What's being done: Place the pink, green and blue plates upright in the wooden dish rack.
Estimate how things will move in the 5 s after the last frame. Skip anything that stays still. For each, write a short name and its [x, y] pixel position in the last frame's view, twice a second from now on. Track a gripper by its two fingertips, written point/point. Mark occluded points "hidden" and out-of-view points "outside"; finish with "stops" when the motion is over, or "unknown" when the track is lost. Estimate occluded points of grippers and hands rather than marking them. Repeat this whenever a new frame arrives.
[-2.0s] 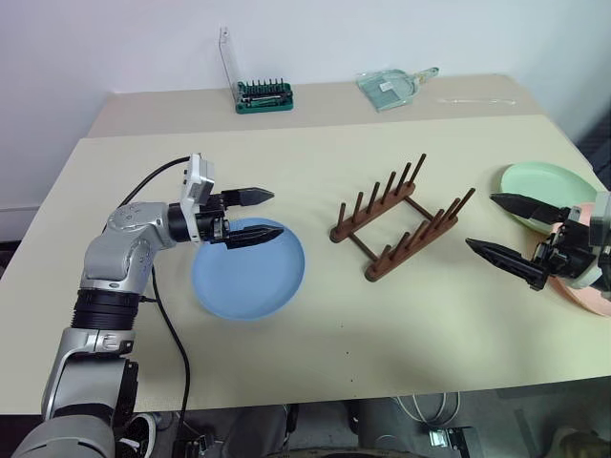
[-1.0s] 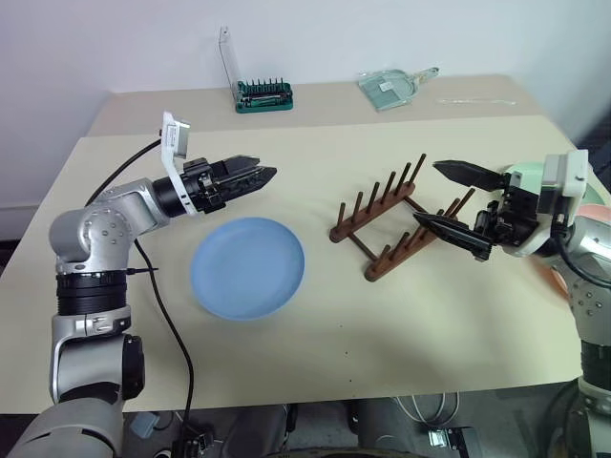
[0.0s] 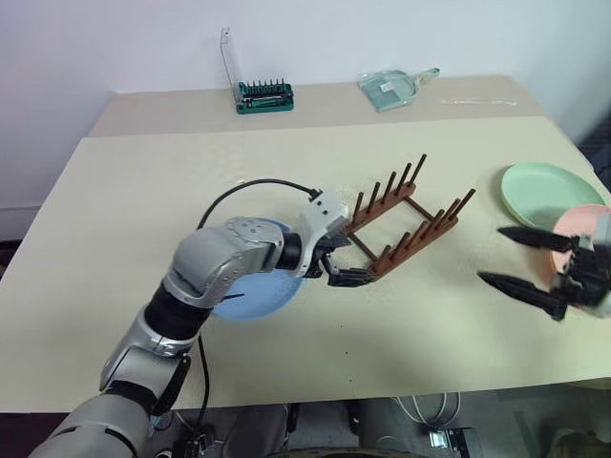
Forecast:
wooden dish rack: [399, 222] [397, 220] [403, 220] [417, 223] [423, 239] [420, 239] [420, 239] [420, 239] [420, 239] [423, 225] [419, 213]
left gripper: [351, 241]/[374, 278] [368, 258]/[385, 288] [370, 260]/[382, 273] [372, 260]/[382, 272] [364, 264]/[371, 281] [360, 247]/[371, 284] [374, 222]/[378, 226] [372, 303]/[374, 307] [377, 291]/[379, 295] [374, 265]/[376, 269] [370, 250]/[372, 253]
right gripper: [496, 229]/[476, 273] [506, 239]/[483, 281] [506, 232]/[480, 275] [504, 229]/[478, 273] [504, 227]/[478, 272] [502, 227]/[477, 273] [482, 246]/[480, 251] [458, 294]/[457, 299] [451, 284]/[450, 288] [446, 263]/[445, 266] [441, 249]/[440, 252]

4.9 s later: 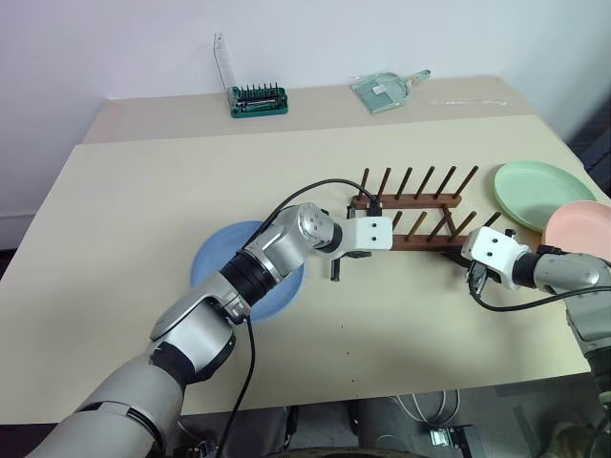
wooden dish rack: [420, 215] [417, 206] [418, 206] [419, 206] [415, 205] [412, 203] [415, 204] [415, 203] [414, 201] [413, 200] [409, 200]
pink plate: [598, 259] [598, 259] [598, 259] [598, 259] [594, 255] [601, 209] [587, 81] [558, 82] [529, 119] [499, 153] [481, 168]
left gripper: [370, 252]/[372, 255] [367, 244]/[368, 247] [344, 216]/[349, 233] [322, 188]/[330, 219] [326, 176]/[326, 223] [326, 165]/[325, 213] [330, 154]/[332, 202] [329, 151]/[333, 200] stops
right gripper: [442, 251]/[441, 254] [438, 241]/[437, 244] [498, 229]/[474, 241] [558, 216]/[511, 239] [557, 254]/[517, 272] [572, 227]/[557, 234] [602, 70]/[597, 67] [591, 64]/[587, 59] [569, 101]/[566, 97] [540, 138]/[540, 131] [531, 152]/[535, 141]

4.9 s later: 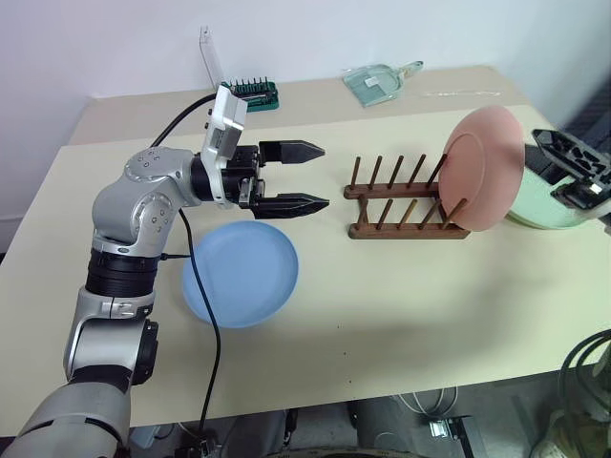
green plate: [542, 193] [536, 189] [531, 186] [532, 185] [534, 145] [537, 80] [540, 14] [448, 248] [375, 378] [354, 382] [354, 382]
left gripper: [326, 152]/[330, 201] [326, 154]/[330, 203] [327, 154]/[331, 203] [327, 154]/[332, 205] [325, 153]/[332, 203] [324, 150]/[331, 200] [322, 147]/[330, 197] [322, 154]/[331, 202] [322, 156]/[331, 203] [315, 156]/[323, 204] [310, 159]/[316, 207]
right gripper: [521, 147]/[533, 132] [568, 171]/[544, 179] [560, 203]/[526, 222] [532, 211]/[512, 222] [540, 173]/[529, 180] [574, 103]/[565, 110] [607, 33]/[601, 40] [526, 53]/[534, 48] [543, 41]/[550, 36] [515, 100]/[520, 95] [438, 212]/[435, 226]

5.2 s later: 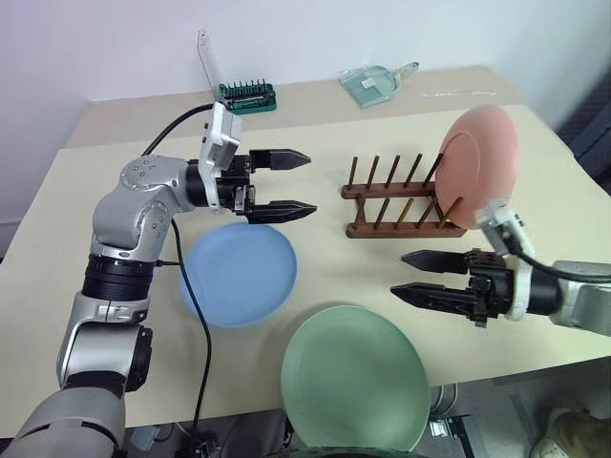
green plate: [354, 382] [357, 382] [357, 382] [357, 382] [357, 382] [354, 382] [355, 385] [347, 324] [408, 319] [426, 303] [426, 304]
left gripper: [311, 160]/[317, 208] [285, 210]/[276, 261] [288, 207]/[280, 259] [289, 203]/[282, 256] [289, 203]/[282, 256] [292, 205]/[284, 259] [292, 202]/[284, 256] [293, 199]/[286, 252] stops
right gripper: [401, 258]/[390, 289] [395, 287]/[380, 319] [393, 297]/[376, 327] [392, 305]/[375, 337] [392, 305]/[375, 337] [385, 304]/[371, 330] [379, 320]/[372, 327] [390, 260]/[379, 266] [446, 272]/[437, 276] [477, 267]/[463, 272] [481, 261]/[456, 280]

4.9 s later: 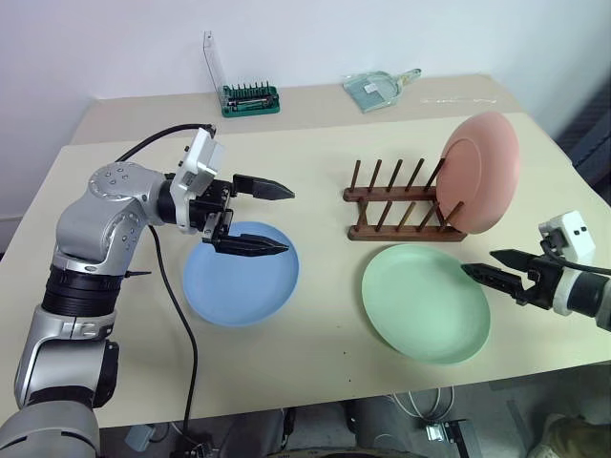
green plate: [426, 304] [426, 304] [426, 304] [426, 304] [426, 304] [426, 300] [443, 241] [482, 100] [469, 85] [466, 118] [461, 137]
right gripper: [490, 253]/[461, 266] [445, 293]/[438, 336] [423, 335]/[431, 385] [432, 358]/[434, 367] [432, 348]/[434, 370] [430, 347]/[433, 361] [459, 278]/[462, 281] [533, 103]/[537, 98] [515, 69]/[519, 61] [501, 101]/[505, 95] [487, 125]/[491, 120]

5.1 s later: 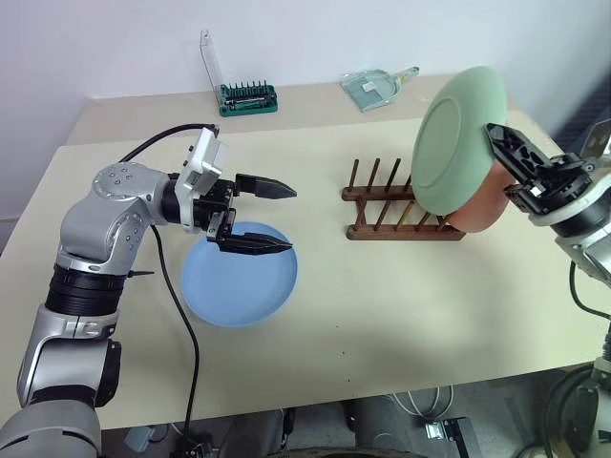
green plate: [459, 140] [447, 145] [440, 161] [432, 172] [431, 183] [428, 180] [425, 175] stops
left gripper: [297, 195]/[292, 245] [296, 194]/[291, 245] [297, 195]/[292, 246] [296, 195]/[291, 247] [296, 197]/[291, 248] [260, 194]/[263, 240] [215, 191]/[226, 229] [176, 207]/[193, 235] [187, 229]/[204, 244] [193, 251]/[210, 256] [190, 262]/[208, 266]
right gripper: [484, 129]/[488, 124] [467, 136]/[470, 131] [459, 152]/[462, 147] [461, 147]/[475, 139] [465, 148]/[457, 162] [450, 172]/[445, 203] [428, 204]/[429, 256] [412, 224]/[415, 284] [404, 228]/[406, 286] [398, 230]/[397, 286] [400, 230]/[399, 286]

